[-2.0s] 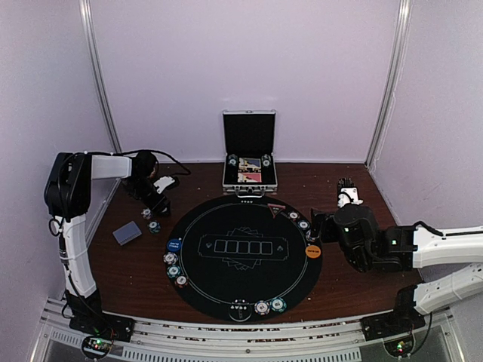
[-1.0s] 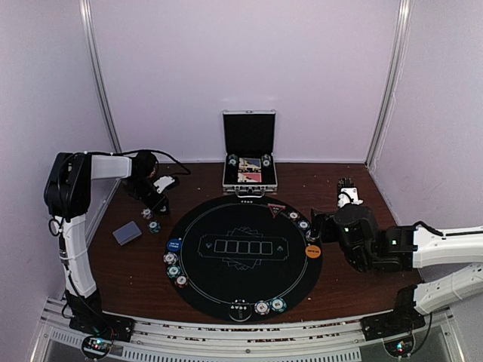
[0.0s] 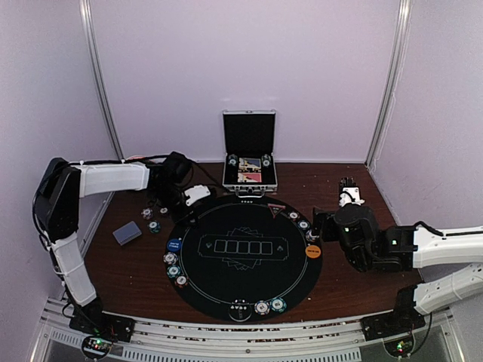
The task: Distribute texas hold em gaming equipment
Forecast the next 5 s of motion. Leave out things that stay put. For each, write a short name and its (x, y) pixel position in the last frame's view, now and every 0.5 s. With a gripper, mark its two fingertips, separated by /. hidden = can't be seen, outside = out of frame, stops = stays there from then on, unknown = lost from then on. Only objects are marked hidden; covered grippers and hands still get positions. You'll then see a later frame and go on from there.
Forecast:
red and black poker chips: (192, 221) hidden hidden hidden hidden (291, 299) stops
left gripper: (189, 225)/(197, 221) (241, 256)/(250, 254) (281, 287)/(288, 283) (289, 298)/(295, 293) (290, 302)/(296, 297) (290, 302)/(298, 298) (290, 302)/(305, 298) (263, 242)/(282, 236) (186, 191)/(205, 178) (132, 198)/(146, 186) (121, 218)/(135, 207)
right gripper: (314, 209)/(312, 235) (330, 199)/(326, 227) (340, 194)/(335, 222) (340, 194)/(335, 222) (339, 195)/(334, 223) (337, 196)/(333, 224) (335, 197)/(331, 225) (329, 200)/(326, 228) (305, 204)/(306, 229) (294, 219)/(297, 243) (290, 229)/(293, 252)

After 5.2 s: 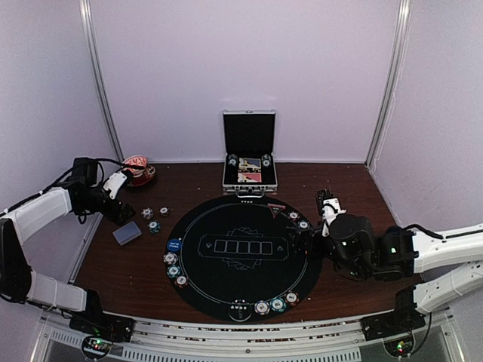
left gripper: (121, 225)/(135, 213) (118, 233)/(133, 222) (112, 236)/(127, 226) (113, 240)/(129, 231) (114, 241)/(130, 234) (115, 242)/(130, 235) (117, 244)/(131, 238) stops
right gripper: (288, 232)/(292, 254) (282, 233)/(287, 257) stops

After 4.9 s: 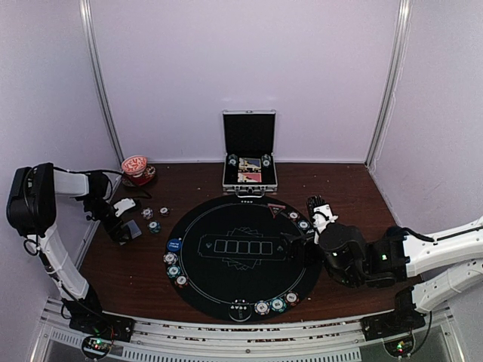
blue-backed card deck: (127, 233) (127, 232) (126, 232) (126, 231) (126, 231) (128, 236) (129, 237) (142, 234) (153, 233) (159, 237) (164, 241)
left gripper: (120, 244)/(131, 236) (121, 243)/(130, 234) (122, 242)/(129, 231) (123, 241)/(128, 229) (123, 241)/(128, 229) (127, 244)/(128, 232) (129, 245)/(130, 232) (141, 243)/(141, 231) (151, 243)/(151, 231) (156, 247)/(156, 234) (162, 251)/(161, 238)
right gripper: (281, 233)/(287, 258) (281, 234)/(287, 258) (281, 234)/(286, 259) (281, 235)/(286, 259) (269, 239)/(275, 260) (218, 224)/(227, 247) (202, 220)/(206, 236) (185, 221)/(188, 234) (171, 223)/(174, 234) (169, 227)/(171, 236) (166, 231)/(168, 238)

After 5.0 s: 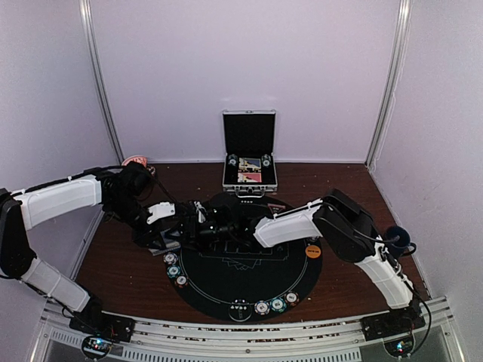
blue-backed card deck: (165, 241) (166, 242) (179, 236) (190, 231) (200, 225) (203, 224) (202, 227) (202, 230) (202, 231) (201, 233) (200, 236)
left gripper: (162, 250)/(162, 238) (163, 252)/(162, 239) (167, 248)/(166, 235) (178, 244)/(179, 226) (192, 241)/(193, 215) (198, 241)/(203, 211) (201, 244)/(206, 216) (203, 245)/(206, 220) (204, 242)/(205, 222) (202, 245)/(204, 225) (201, 248)/(203, 229)
right gripper: (166, 231)/(168, 238) (170, 233)/(170, 238) (182, 229)/(184, 233) (193, 224)/(195, 229) (204, 220)/(206, 225) (207, 217)/(209, 222) (206, 219)/(209, 225) (206, 222)/(208, 227) (206, 224)/(208, 228) (205, 226)/(207, 231) (204, 227)/(206, 233)

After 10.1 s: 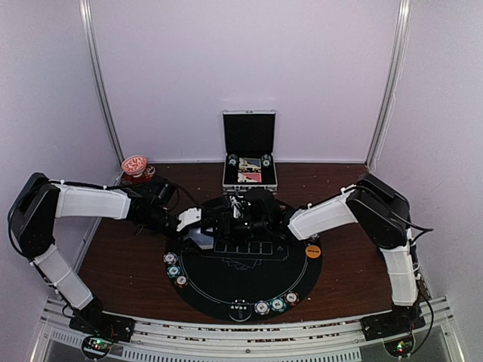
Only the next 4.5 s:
blue-backed playing card: (198, 236) (198, 237) (204, 237) (209, 237) (214, 234) (226, 211) (211, 216) hidden hidden hidden
right gripper: (202, 228)/(202, 233) (199, 232)/(198, 238) (207, 234)/(207, 238) (213, 234)/(213, 237) (219, 231)/(219, 234) (231, 209)/(231, 212) (216, 213)/(217, 216) (201, 216)/(202, 219) (195, 217)/(197, 221) (195, 216)/(197, 224)

